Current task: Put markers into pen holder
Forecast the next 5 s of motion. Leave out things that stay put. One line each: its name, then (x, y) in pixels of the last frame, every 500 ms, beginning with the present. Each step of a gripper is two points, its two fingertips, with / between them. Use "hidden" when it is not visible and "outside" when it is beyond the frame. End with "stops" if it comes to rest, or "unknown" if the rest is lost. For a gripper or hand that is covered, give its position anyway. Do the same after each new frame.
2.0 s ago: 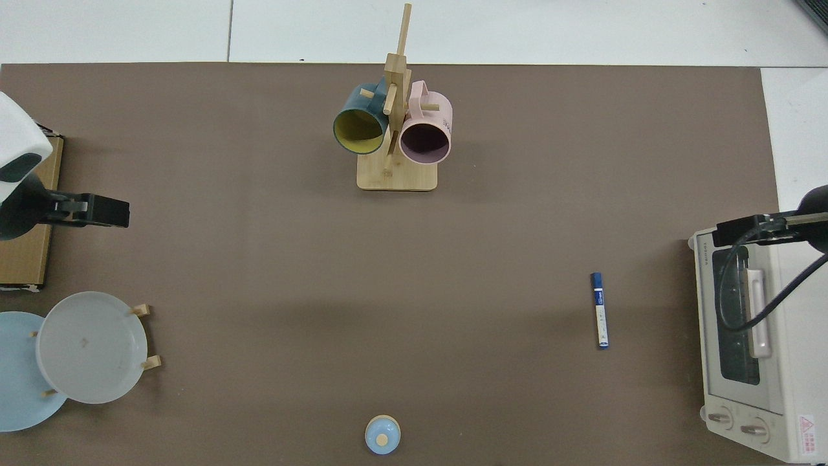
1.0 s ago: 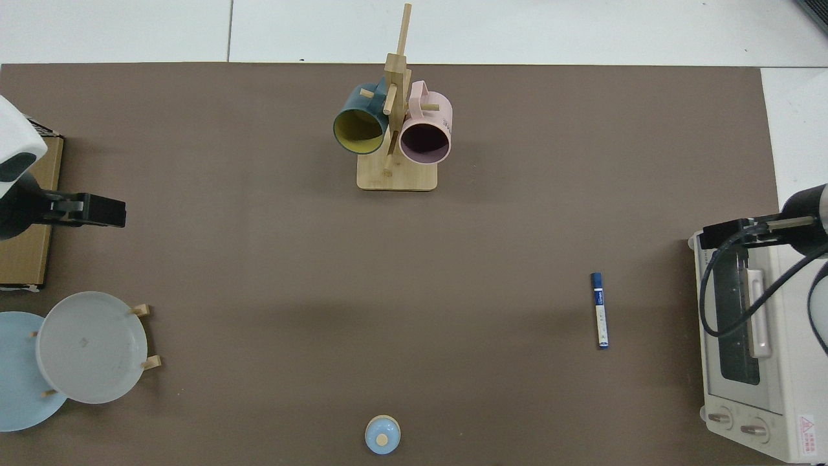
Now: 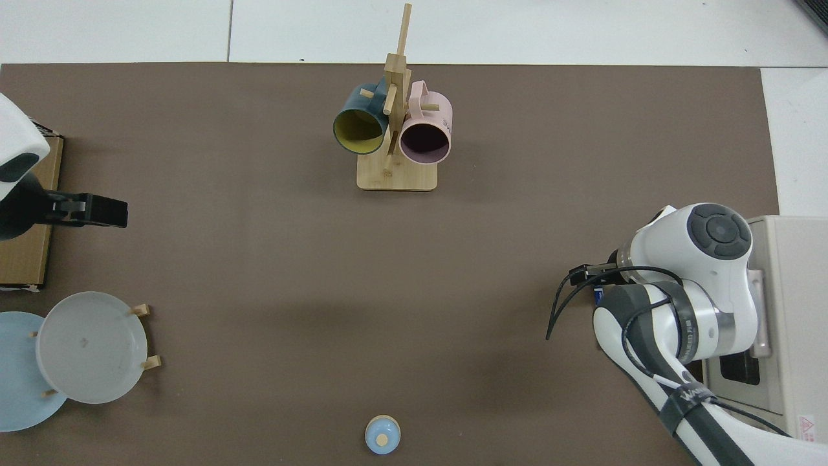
blue and white marker: (600, 311) (600, 311) (600, 309) (578, 280) (533, 259) (471, 253) (407, 261) (367, 271) (341, 272) (334, 274) (329, 278)
robot's left gripper: (122, 219)/(47, 217) (122, 219)/(47, 217) (122, 219)/(47, 217) (123, 224)/(48, 221) (147, 236)/(82, 222) (178, 257)/(143, 204) (236, 280)/(226, 217) (272, 317)/(266, 253) (294, 331)/(287, 263) (324, 326)/(314, 264) (326, 306)/(320, 273)
robot's right gripper: (625, 280)/(579, 282) (627, 294)/(584, 293) (601, 295)/(593, 295) (587, 269)/(580, 266) (555, 242)/(548, 235) (485, 248)/(480, 238) (423, 259)/(420, 248) (389, 273)/(386, 262) (365, 277)/(363, 265) (356, 279)/(355, 268) (355, 284)/(353, 273)

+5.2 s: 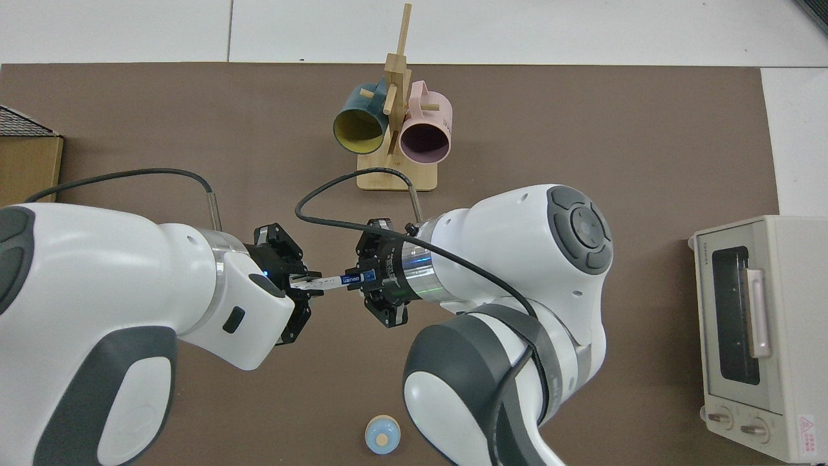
blue and white marker: (327, 281) (330, 281) (331, 283) (228, 263) (83, 242) hidden hidden hidden hidden hidden hidden
robot's left gripper: (318, 293)/(316, 279) (309, 297)/(306, 277) (305, 295)/(304, 283) (211, 278)/(208, 266) (44, 255)/(40, 243) outside outside outside outside outside outside
robot's right gripper: (352, 287)/(350, 276) (356, 284)/(354, 273) (357, 287)/(354, 269) (446, 289)/(413, 237) (622, 239)/(563, 219) (739, 217)/(675, 221) (765, 223)/(700, 232) stops

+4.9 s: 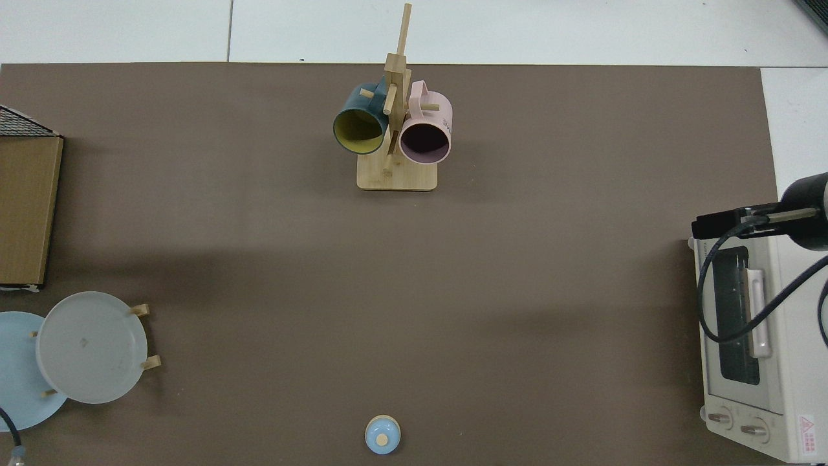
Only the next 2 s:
robot's left gripper: outside outside (52, 228)/(10, 186) (160, 221)/(101, 206) (124, 221)/(54, 220)

